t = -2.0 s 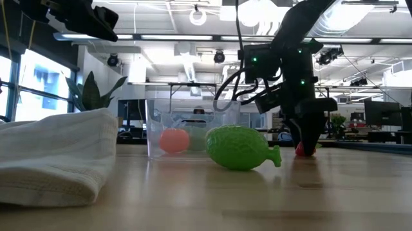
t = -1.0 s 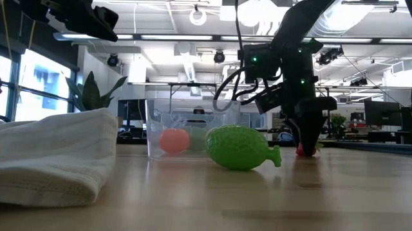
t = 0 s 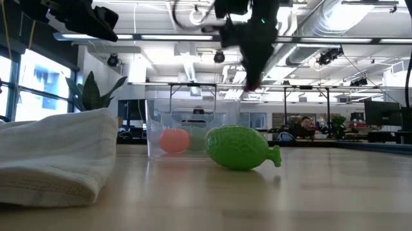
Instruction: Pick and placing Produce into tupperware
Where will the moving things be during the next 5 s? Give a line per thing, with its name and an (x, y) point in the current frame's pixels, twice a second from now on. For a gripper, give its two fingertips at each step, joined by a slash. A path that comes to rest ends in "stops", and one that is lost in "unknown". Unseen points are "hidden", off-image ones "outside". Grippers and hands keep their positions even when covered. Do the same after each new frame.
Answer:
red toy strawberry: (252, 85) (210, 80) (207, 115) hidden hidden hidden (211, 145) stops
robot's right gripper: (247, 89)/(246, 92) (202, 82)/(203, 87) (202, 119)/(203, 121) (204, 136)/(206, 137) (205, 137)/(207, 138) (202, 136)/(204, 137) (203, 105)/(206, 108) (244, 99)/(246, 100) (260, 98)/(263, 97) (325, 102)/(330, 98) (396, 106)/outside

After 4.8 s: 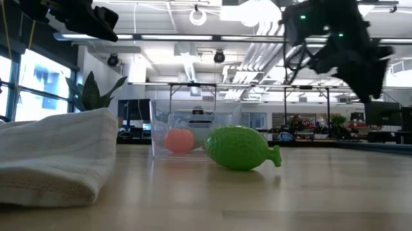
dark green striped toy watermelon: hidden hidden hidden hidden hidden hidden hidden hidden (411, 141) (398, 140) (395, 140)
robot's right gripper: (369, 103)/(380, 99) outside outside outside outside outside outside outside outside (388, 149)/outside (376, 147)/outside

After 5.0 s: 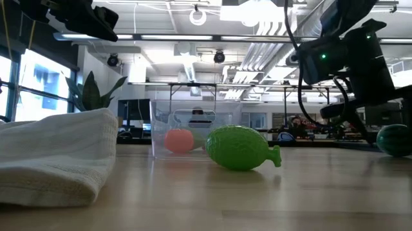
dark green striped toy watermelon: (395, 140) (384, 140) (372, 139) (351, 139) (328, 139) (328, 139) (323, 139) (314, 139) (313, 139) (317, 139) (322, 139)
robot's right gripper: (376, 147)/outside (389, 143)/outside (388, 140)/outside (335, 146)/(365, 146) (322, 146)/(350, 147) (308, 143)/(332, 145) (300, 141)/(324, 145) (295, 115)/(315, 121) (303, 112)/(322, 118) (306, 129)/(326, 134) (311, 134)/(334, 139)

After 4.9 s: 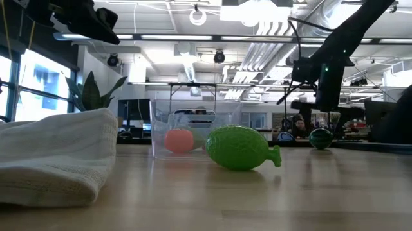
dark green striped toy watermelon: (321, 139) (326, 139) (329, 139) (330, 139) (336, 139) (336, 139) (336, 139) (336, 139) (330, 138) (308, 128) (277, 109)
robot's right gripper: (310, 134)/(333, 139) (314, 134)/(337, 139) (317, 148)/(342, 151) (319, 148)/(343, 151) (324, 148)/(349, 150) (325, 148)/(349, 150) (326, 148)/(349, 150) (327, 148)/(348, 150) (321, 148)/(342, 150) (307, 147)/(328, 150) (264, 117)/(282, 120)

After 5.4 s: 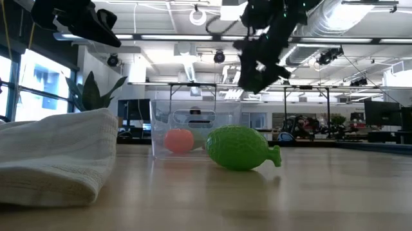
dark green striped toy watermelon: (252, 81) (225, 81) (204, 97) (209, 117) (209, 124) (207, 122) (207, 120) (206, 114) (207, 121) stops
robot's right gripper: (239, 87)/(253, 94) (206, 48)/(215, 64) (195, 106)/(201, 114) (207, 138)/(211, 140) (207, 139)/(211, 140) (202, 137)/(207, 139) (202, 138)/(207, 138) (198, 121)/(203, 124) (203, 141)/(207, 141) (202, 140)/(208, 140) (200, 135)/(206, 136)

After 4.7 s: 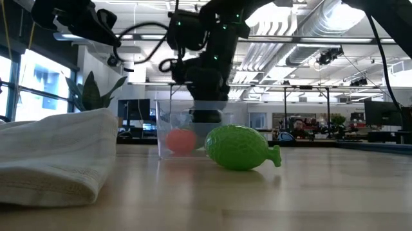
dark green striped toy watermelon: (205, 120) (207, 127) (206, 129) (206, 130) (205, 130) (206, 131) (210, 132) stops
robot's right gripper: (197, 132)/(203, 133) (206, 142)/(211, 142) (196, 140)/(205, 140) (194, 140)/(204, 139) (192, 139)/(202, 138) (187, 136)/(198, 139) (188, 132)/(202, 136) (190, 104)/(209, 112) (212, 91)/(236, 91) (219, 61)/(245, 59) (288, 53)/(328, 53)

